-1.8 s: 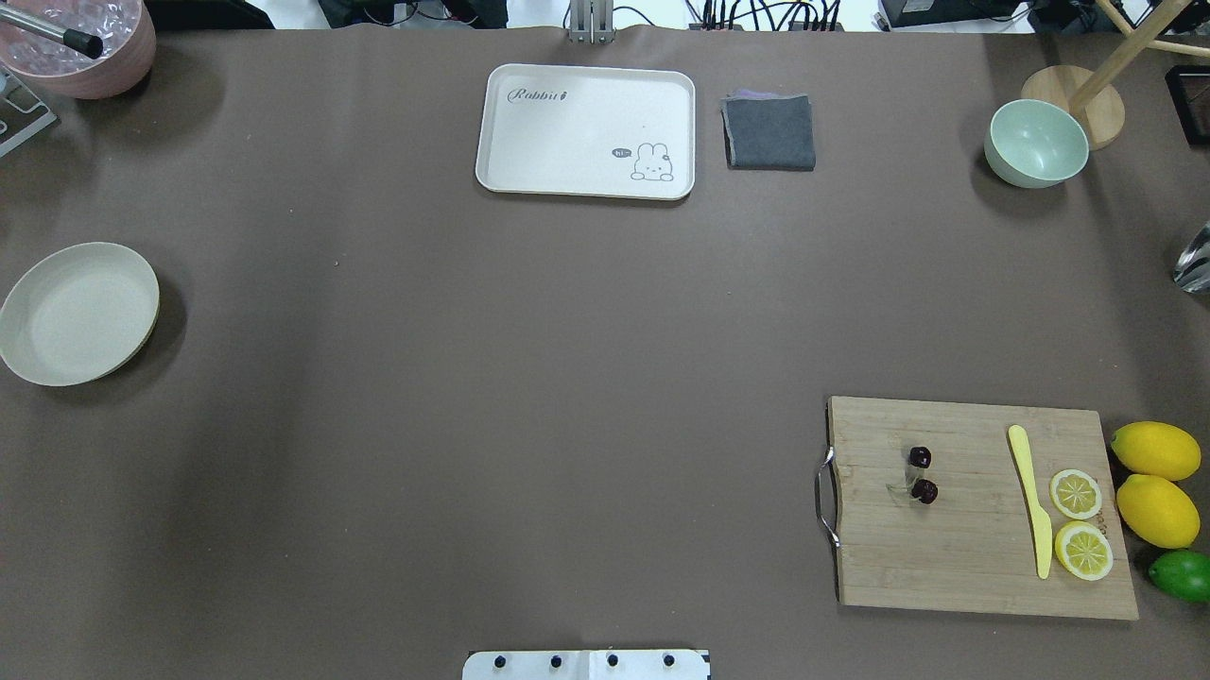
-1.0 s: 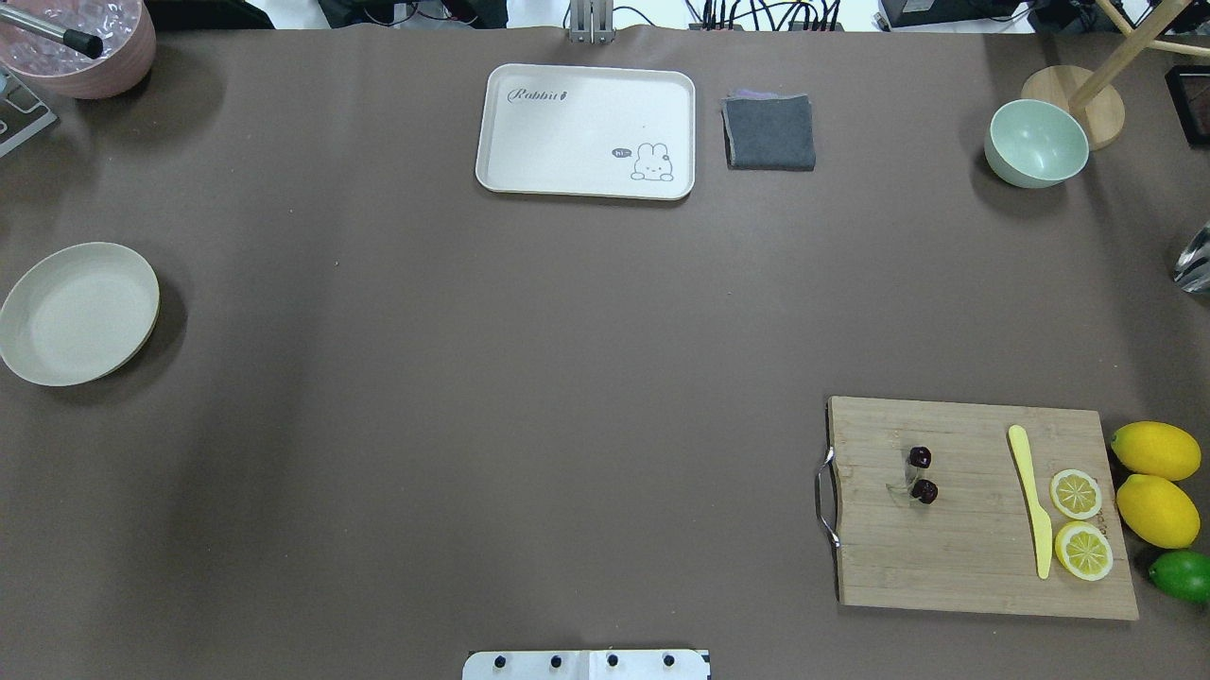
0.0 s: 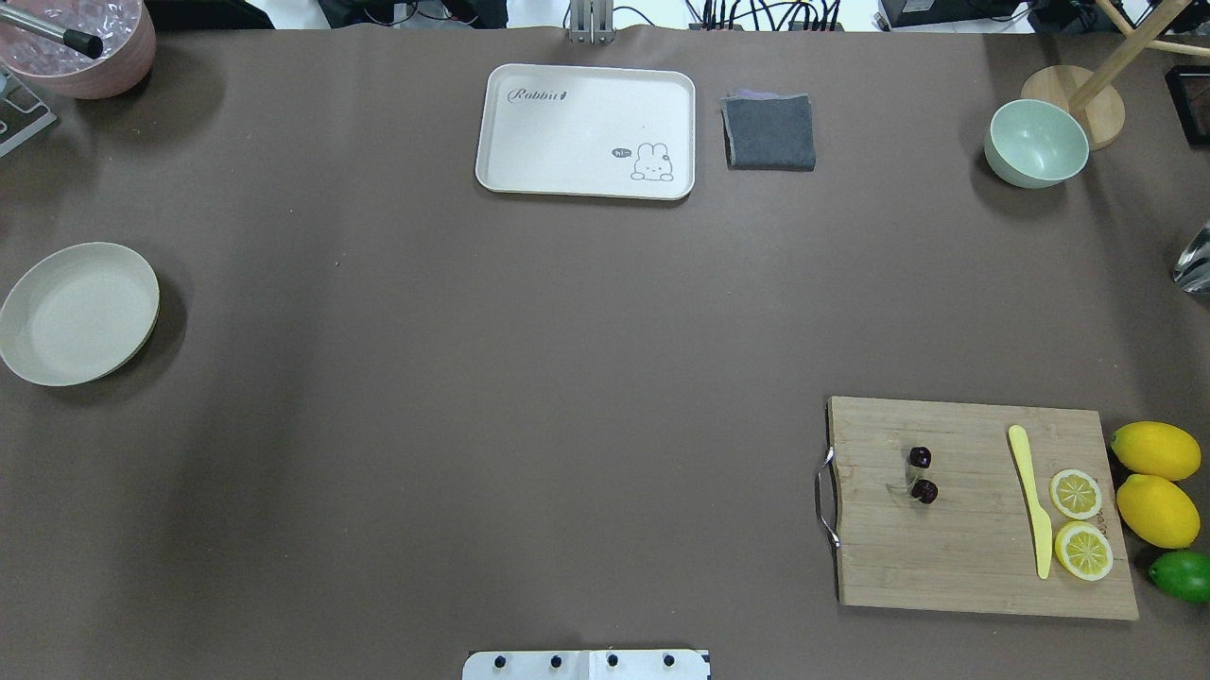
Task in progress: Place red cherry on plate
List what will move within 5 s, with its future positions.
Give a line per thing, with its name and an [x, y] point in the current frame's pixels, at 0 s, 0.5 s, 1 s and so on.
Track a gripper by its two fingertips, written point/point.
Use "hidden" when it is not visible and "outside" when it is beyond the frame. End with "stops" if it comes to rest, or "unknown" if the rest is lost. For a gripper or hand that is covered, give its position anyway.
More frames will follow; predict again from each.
round cream plate: [78, 314] [78, 314] [78, 314] [78, 314] [78, 314] [80, 312] [92, 308] [103, 303] [121, 288] [181, 206] [400, 214]
robot's left gripper: outside outside outside outside outside/[15, 311] outside/[31, 323] outside/[28, 325] [21, 310]/[31, 313] [48, 275]/[51, 275] [112, 205]/[115, 205] [315, 215]/[318, 214]

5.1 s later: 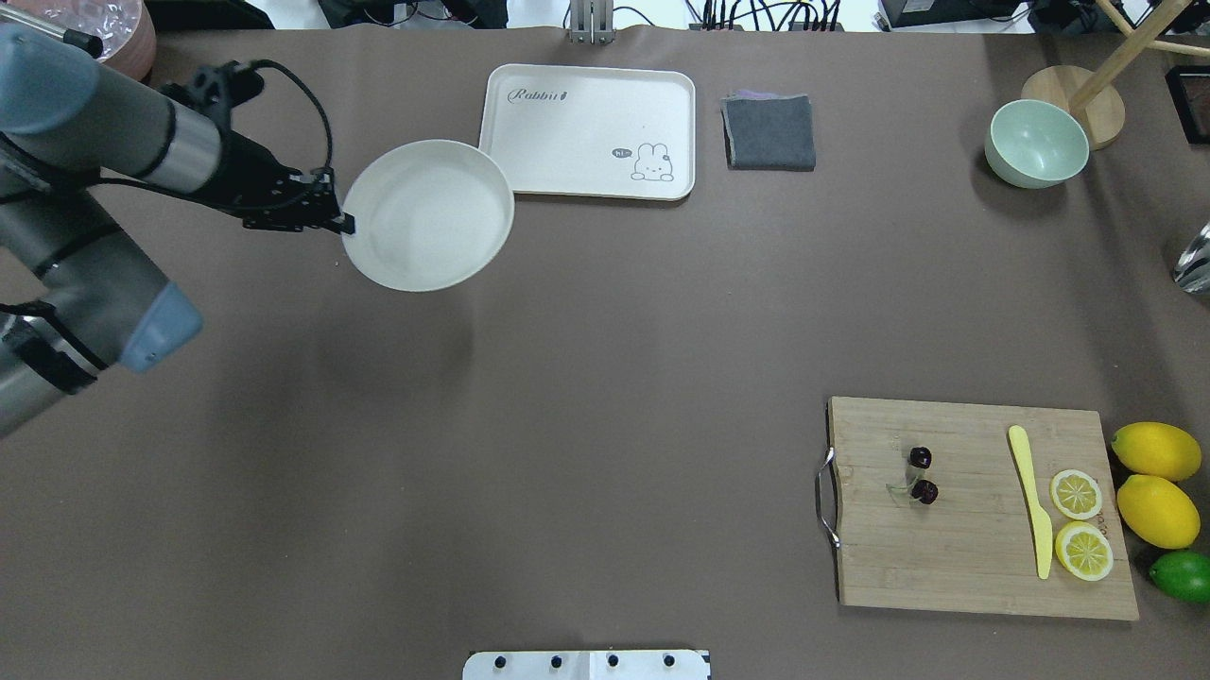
round cream plate: [427, 215] [538, 283] [601, 337] [601, 358] [590, 363] stops
robot's left gripper: [340, 225]/[343, 224] [464, 298]/[467, 297] [522, 348]/[525, 347] [525, 368]/[528, 368] [501, 371]/[512, 369] [455, 338]/[515, 327] [413, 285]/[475, 281] [397, 267]/[461, 266] stops
robot's right gripper: outside outside [1173, 236]/outside [1085, 252]/[1162, 268] [1020, 277]/[1097, 295] [958, 327]/[1035, 342] [898, 390]/[973, 405] [883, 429]/[957, 442] [880, 446]/[949, 457] [897, 457]/[941, 464] [908, 456]/[925, 458]

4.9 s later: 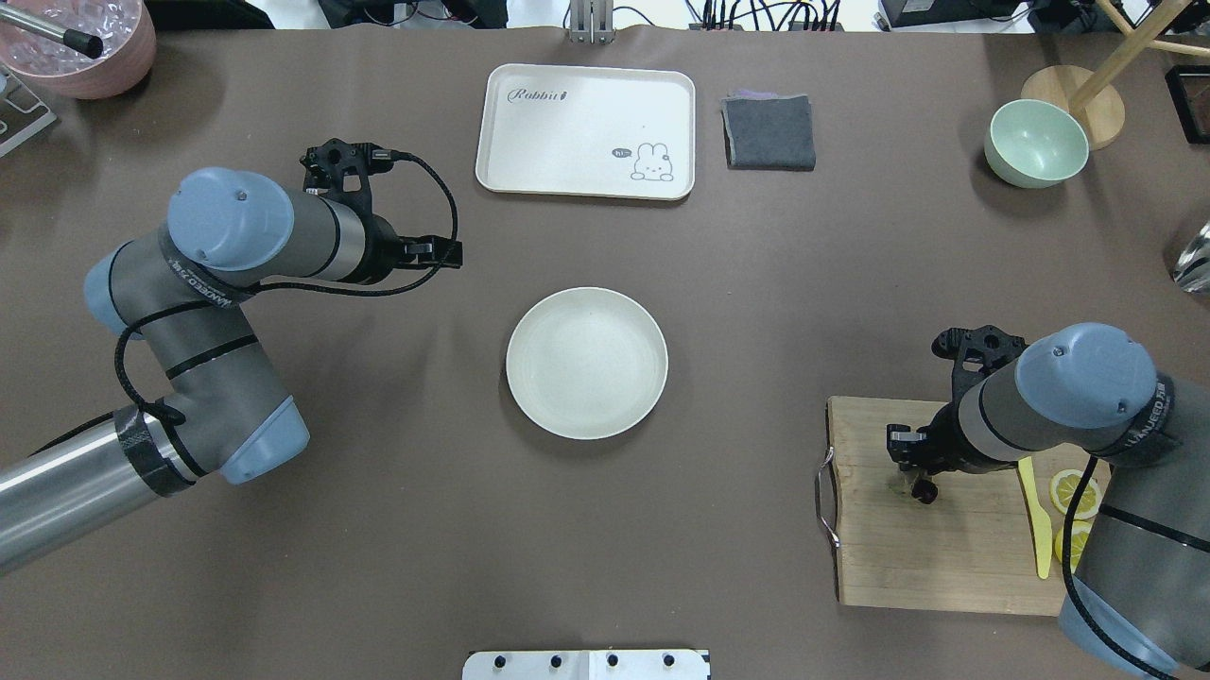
pair of dark red cherries: [921, 474] [901, 446] [798, 392] [700, 356] [630, 354] [599, 374] [591, 388] stops
robot's left gripper: [393, 262]/[456, 260] [377, 246]/[440, 244] [305, 214]/[370, 217] [185, 178]/[254, 189] [62, 149]/[135, 164] [6, 149]/[82, 164] outside/[53, 181] outside outside outside outside
robot's right gripper: [909, 459]/[925, 461] [878, 416]/[894, 419] [780, 366]/[797, 370] [693, 335]/[710, 338] [624, 340]/[640, 342] [594, 364]/[610, 365] [568, 350]/[625, 357] [687, 281]/[764, 292] [949, 254]/[1034, 255] outside outside

